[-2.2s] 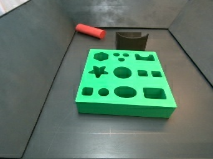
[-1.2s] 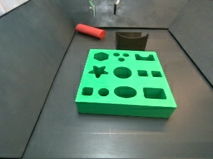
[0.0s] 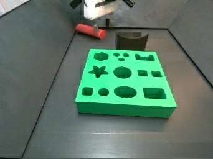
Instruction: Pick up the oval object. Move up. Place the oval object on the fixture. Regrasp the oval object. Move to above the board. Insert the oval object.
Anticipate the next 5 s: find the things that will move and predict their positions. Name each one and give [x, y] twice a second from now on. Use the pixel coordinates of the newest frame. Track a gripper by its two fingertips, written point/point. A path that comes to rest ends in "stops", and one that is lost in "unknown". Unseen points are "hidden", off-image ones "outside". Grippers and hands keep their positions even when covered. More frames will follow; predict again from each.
red oval peg: [91, 31] [91, 31] [91, 32] [92, 31] [92, 30] [91, 19] [91, 9] [97, 1] [104, 1] [114, 3] [128, 5]
gripper: [107, 28]/[98, 33] [103, 33]/[94, 38] [100, 35]/[96, 38] [100, 35]/[96, 38] [101, 33]/[97, 35] [101, 24]/[96, 26] [101, 13]/[96, 15] outside/[95, 0] [109, 4]/[102, 5] [122, 10]/[113, 11] [133, 12]/[123, 12]

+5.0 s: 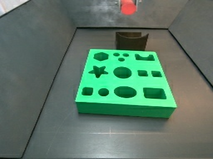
red oval peg: [128, 5] [135, 4] [134, 5] [133, 9] [133, 13] [132, 23] [132, 33] stops
gripper: [133, 12]/[123, 12] [143, 9]/[132, 9] [143, 7]/[132, 8] [143, 7]/[132, 7] [142, 9]/[131, 8] [140, 29]/[129, 28] [143, 37]/[125, 37] [148, 25]/[125, 25] [151, 8]/[126, 9] [138, 9]/[113, 9] [123, 9]/[98, 8]

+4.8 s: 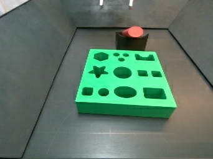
red oval peg: [132, 33] [132, 33] [132, 33] [132, 33] [132, 33] [132, 33] [132, 33] [132, 33] [132, 33] [132, 33] [130, 26]
gripper: [129, 8]/[104, 8] [116, 24]/[92, 22] [113, 36]/[94, 30] [111, 38]/[98, 28] [108, 39]/[103, 25] [106, 40]/[106, 23] [112, 39]/[112, 22] [121, 40]/[121, 23] [128, 40]/[127, 23] [134, 40]/[133, 23] [135, 26]/[134, 19]

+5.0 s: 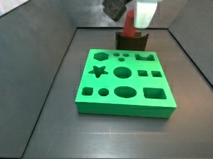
red oval peg: [130, 26] [127, 13] [127, 2] [112, 2] [96, 2] [89, 3] [94, 4] [98, 7] [98, 19] [98, 33] [108, 30]
gripper: [135, 26]/[134, 19] [132, 12]/[132, 4] outside outside outside outside outside outside outside [113, 12]/[93, 9] [125, 10]/[105, 6]

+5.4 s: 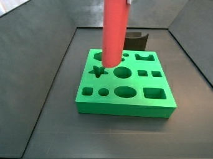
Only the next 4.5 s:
red oval peg: [115, 28] [119, 24] [127, 31] [135, 31] [140, 35] [139, 43] [136, 52] [133, 60] [130, 64] [125, 69]
gripper: [131, 4]/[113, 0] [134, 4]/outside [140, 12]/[129, 5] [148, 12]/[139, 5] [153, 25]/[147, 16] [149, 37]/[144, 28] [146, 45]/[141, 35] [142, 55]/[138, 45] [138, 58]/[134, 48] [130, 71]/[130, 60]

